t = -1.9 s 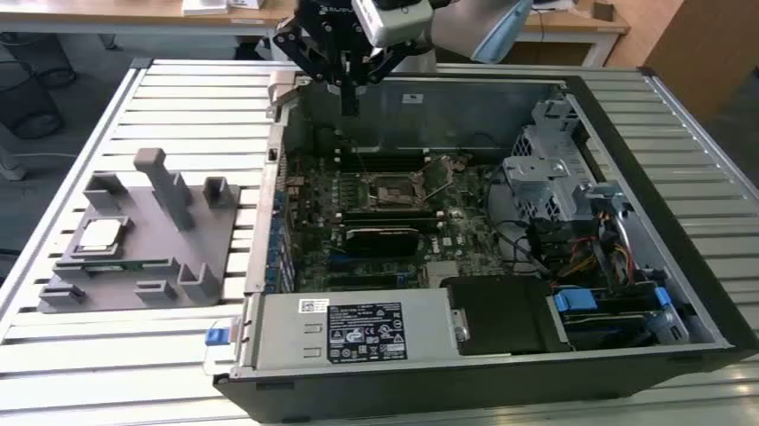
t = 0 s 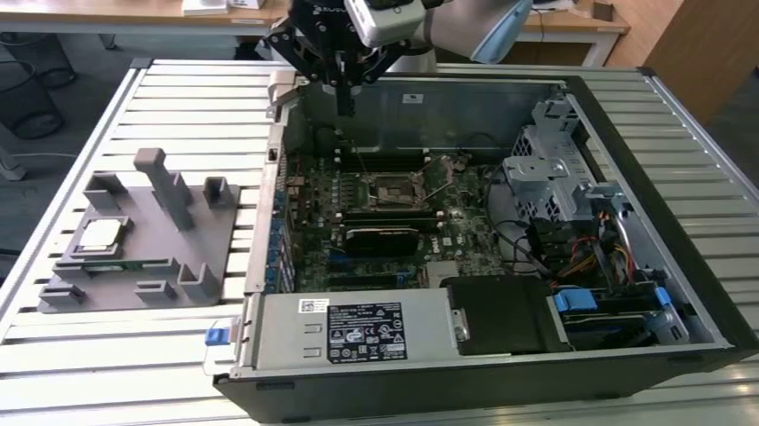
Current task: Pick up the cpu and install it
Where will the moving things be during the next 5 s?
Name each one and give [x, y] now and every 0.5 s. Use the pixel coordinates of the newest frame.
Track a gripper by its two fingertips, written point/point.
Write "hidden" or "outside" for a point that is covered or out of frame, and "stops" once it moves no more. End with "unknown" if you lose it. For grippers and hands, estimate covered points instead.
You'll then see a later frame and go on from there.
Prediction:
black two-finger gripper: [342, 115]/[350, 115] [340, 115]/[348, 115] [338, 115]/[346, 115] [336, 115]/[344, 115] [334, 115]/[342, 115] [332, 115]/[341, 115] [330, 115]/[339, 115] [328, 115]/[337, 115] [326, 115]/[335, 115] stops

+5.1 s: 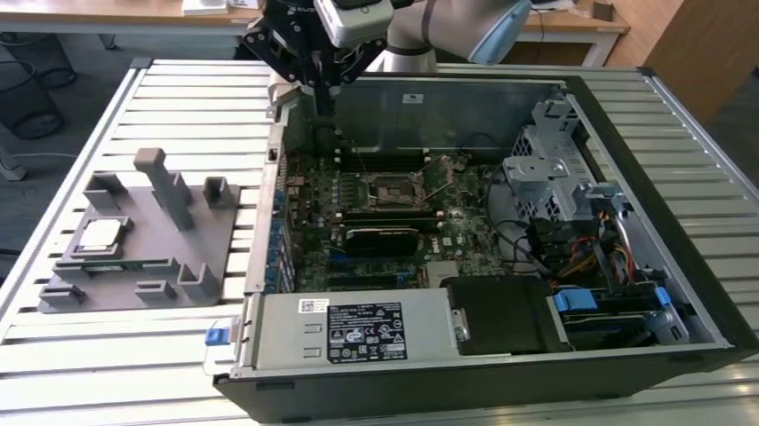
black two-finger gripper: [320, 115]/[328, 115] [317, 115]/[325, 115] [314, 116]/[322, 116] [311, 116]/[319, 116] [307, 116]/[315, 116] [303, 116]/[312, 116] [300, 116]/[308, 116] [296, 116]/[304, 116] [290, 116]/[298, 116] [283, 116]/[292, 116] [278, 117]/[286, 116]

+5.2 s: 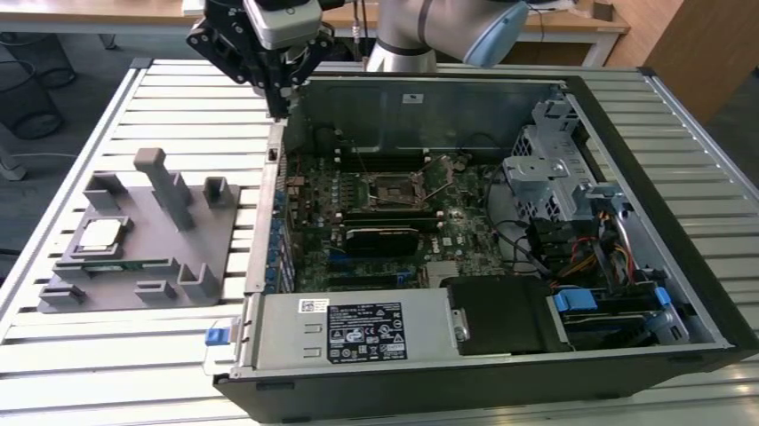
black two-finger gripper: [275, 117]/[283, 116] [270, 117]/[278, 116] [264, 117]/[272, 117] [258, 117]/[267, 117] [253, 117]/[261, 117] [247, 117]/[255, 117] [242, 117]/[250, 117] [236, 118]/[244, 117] [230, 118]/[238, 117] [225, 118]/[233, 117] [220, 118]/[228, 118]

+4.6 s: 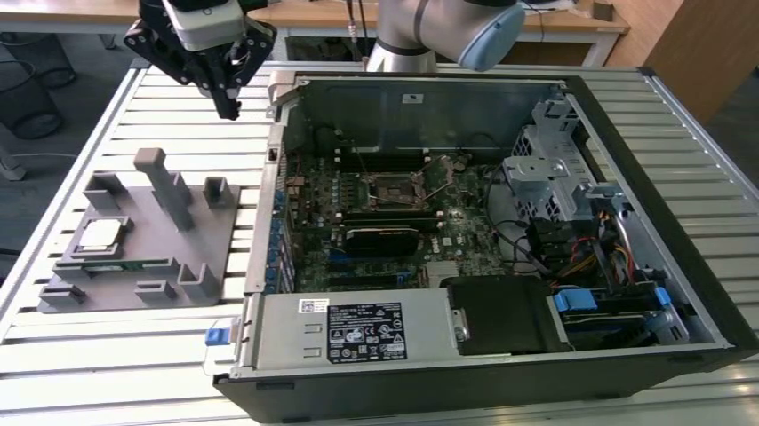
black two-finger gripper: [224, 118]/[232, 117] [219, 118]/[227, 118] [213, 118]/[222, 118] [208, 118]/[216, 118] [202, 118]/[211, 118] [197, 118]/[205, 118] [191, 119]/[199, 118] [185, 120]/[193, 118] [179, 120]/[187, 119] [173, 120]/[181, 119] [167, 120]/[175, 120]

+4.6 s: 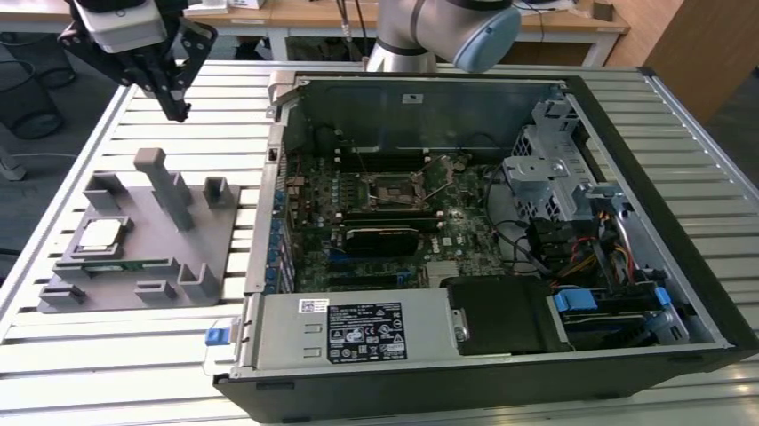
black two-finger gripper: [172, 120]/[180, 120] [165, 120]/[174, 120] [159, 120]/[167, 120] [152, 120]/[160, 120] [145, 121]/[153, 120] [134, 122]/[142, 120] [120, 124]/[128, 122] [106, 126]/[115, 124] [92, 127]/[101, 125] [80, 129]/[88, 127] [72, 132]/[80, 128]

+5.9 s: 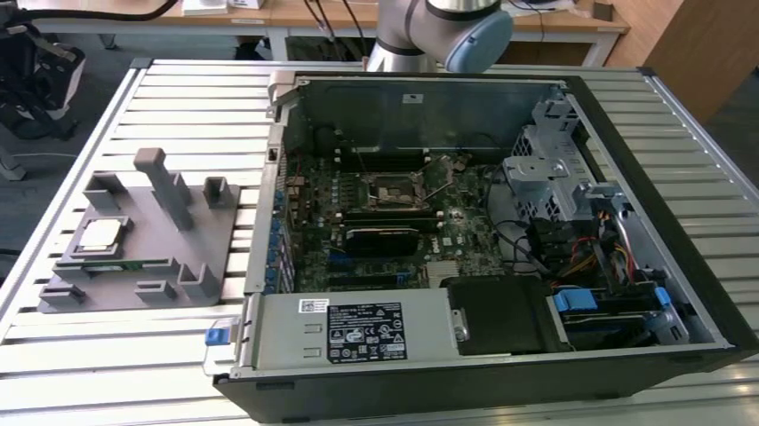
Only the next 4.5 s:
black two-finger gripper: [59, 138]/[66, 134] [51, 142]/[58, 137] [42, 144]/[49, 139] [33, 146]/[40, 141] [29, 146]/[36, 142] [25, 147]/[32, 143] [21, 148]/[28, 143] [18, 149]/[25, 144] stops

